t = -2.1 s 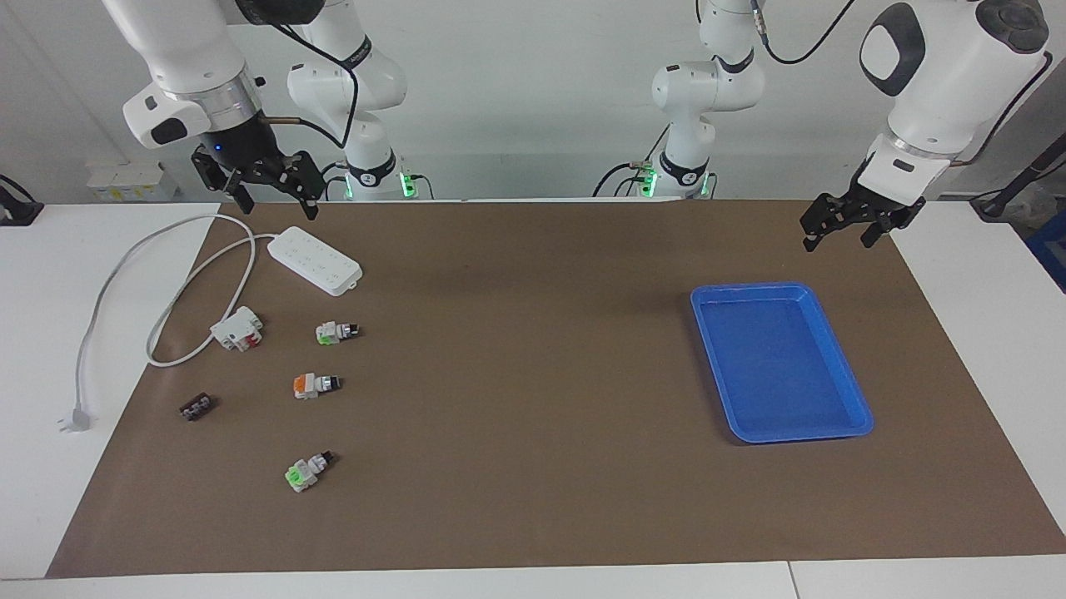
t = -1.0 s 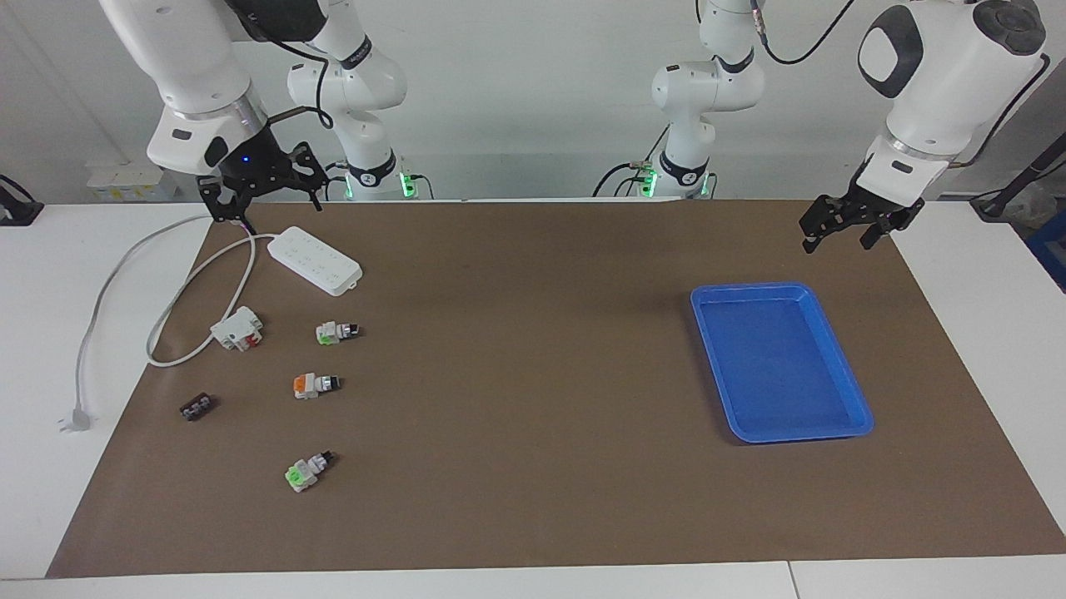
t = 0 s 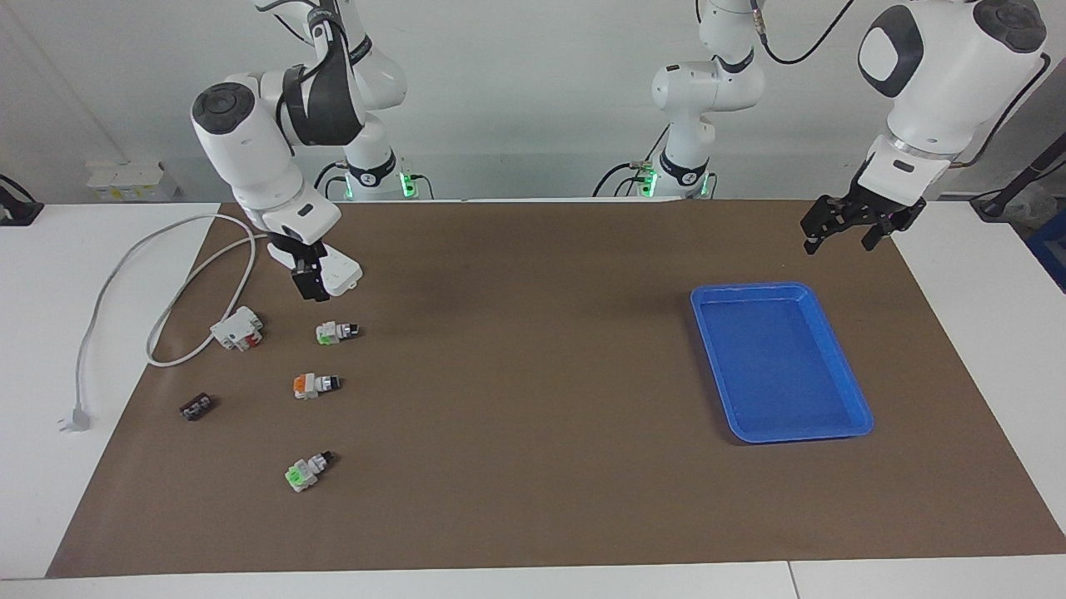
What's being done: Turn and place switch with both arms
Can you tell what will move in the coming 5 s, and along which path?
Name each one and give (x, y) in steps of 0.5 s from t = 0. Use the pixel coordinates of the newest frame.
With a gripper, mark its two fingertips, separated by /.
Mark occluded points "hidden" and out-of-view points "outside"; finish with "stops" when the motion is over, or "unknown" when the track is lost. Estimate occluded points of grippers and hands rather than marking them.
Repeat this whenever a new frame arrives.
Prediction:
green and white selector switch: (336, 333) (336, 333) (336, 333) (336, 333) (343, 326) (380, 316) (457, 301) (500, 298) (537, 288) (566, 266) (582, 254)
robot's left gripper: (812, 249)/(866, 245) (811, 250)/(866, 245) (809, 251)/(863, 247) (809, 251)/(863, 246) (808, 251)/(862, 247) (807, 252)/(861, 248) (799, 251)/(852, 248) (768, 253)/(813, 254) (709, 253)/(735, 259) (651, 250)/(671, 259) (622, 250)/(637, 261)
robot's right gripper: (323, 299)/(322, 259) (326, 324)/(319, 287) (330, 338)/(323, 303) (332, 345)/(326, 315) (337, 339)/(335, 322) (377, 330)/(375, 318) (462, 313)/(459, 301) (522, 306)/(520, 295) (530, 304)/(530, 291) (562, 281)/(562, 269) (579, 267)/(579, 254)

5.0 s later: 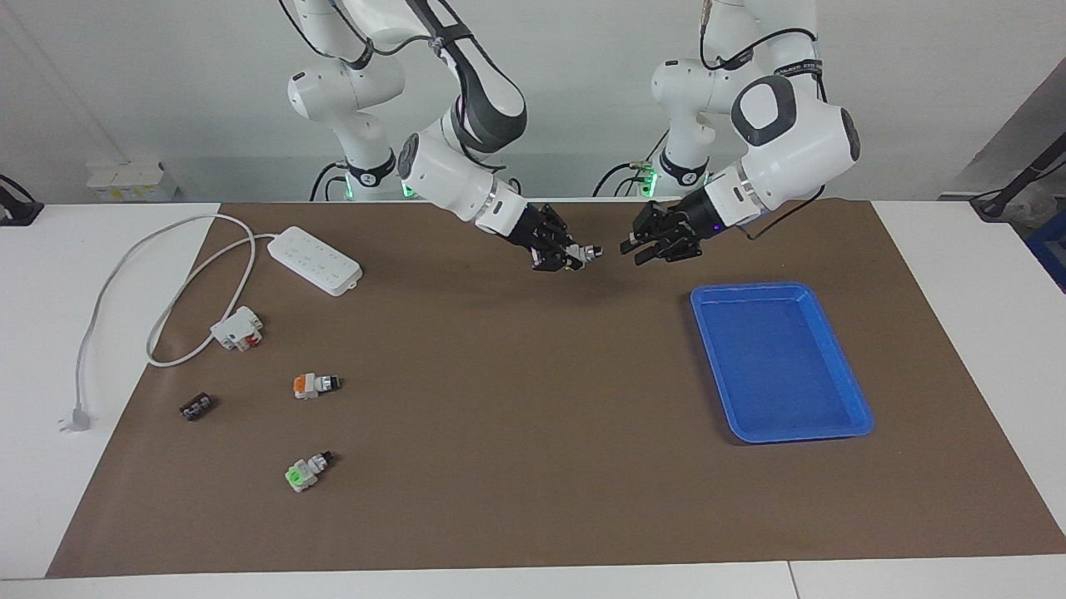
robot's left gripper: (622, 250)/(636, 260) (610, 244)/(622, 255) (609, 244)/(620, 256) (599, 239)/(610, 251) (597, 240)/(603, 247) (599, 239)/(603, 243) (599, 239)/(602, 243) (598, 239)/(602, 242) (593, 243)/(597, 245) stops

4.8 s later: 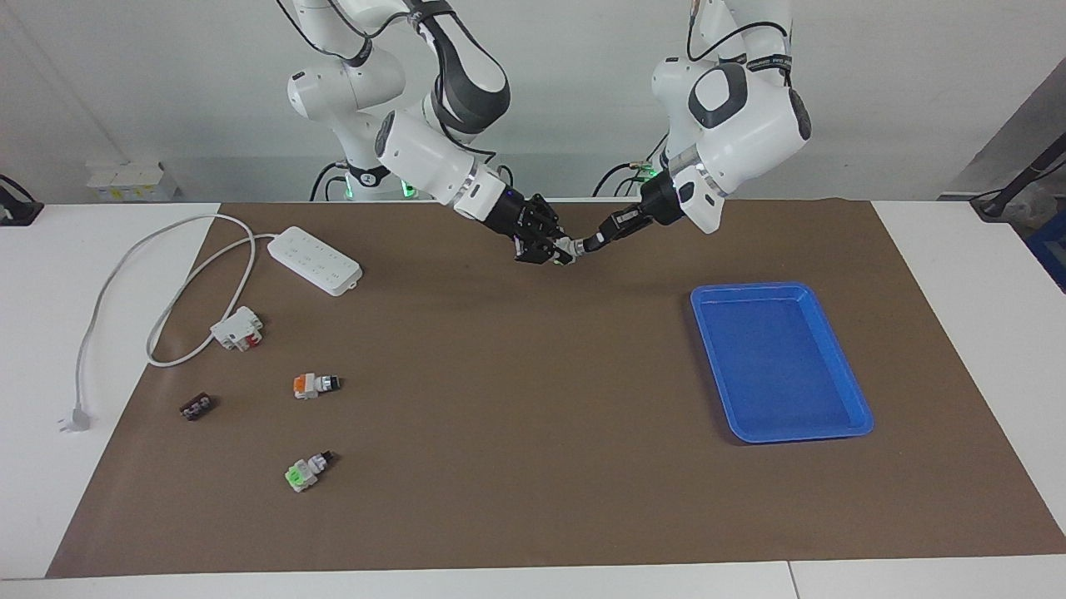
green and white selector switch: (570, 248) (570, 246) (570, 246) (571, 247) (611, 265) (704, 297) (785, 307) (801, 309) (778, 308) stops
robot's left gripper: (590, 246)/(592, 246) (590, 246)/(592, 244) (591, 246)/(592, 243) (586, 243)/(588, 240) (610, 258)/(612, 255) (725, 291)/(727, 288) (805, 299)/(808, 297) (828, 299)/(840, 296) (834, 285)/(871, 277) (824, 255)/(869, 248) (803, 241)/(854, 236)
robot's right gripper: (570, 261)/(572, 247) (569, 260)/(572, 246) (569, 260)/(572, 246) (572, 260)/(577, 226) (564, 266)/(568, 229) (475, 303)/(486, 267) (380, 307)/(401, 268) (344, 303)/(391, 268) (340, 297)/(398, 269) (297, 289)/(363, 269) (288, 249)/(352, 245)

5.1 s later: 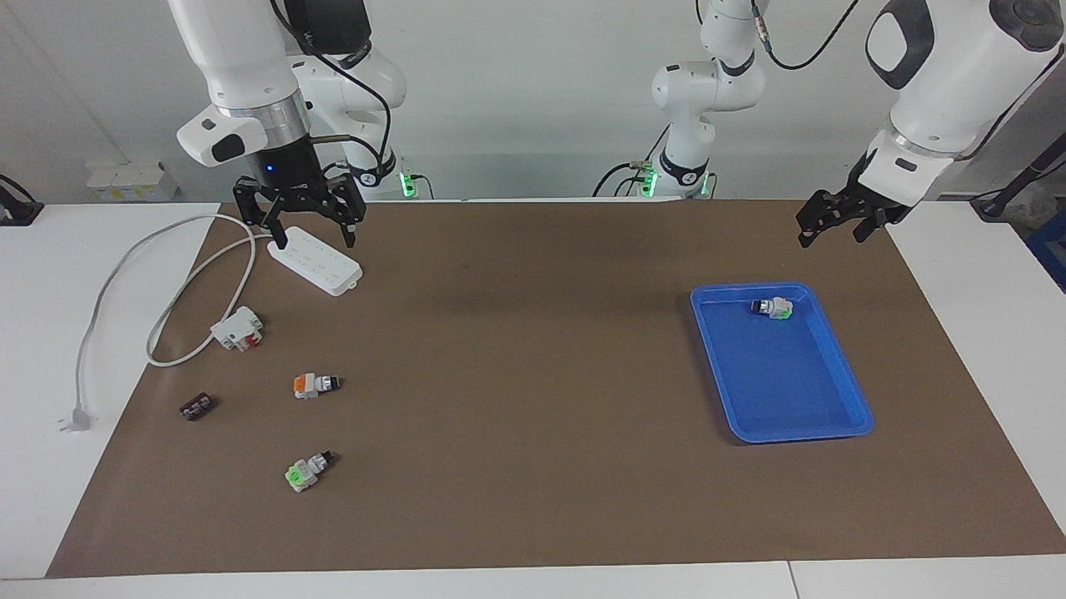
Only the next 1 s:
robot's left gripper: (806, 242)/(857, 237) (803, 253)/(856, 248) (799, 265)/(851, 260)

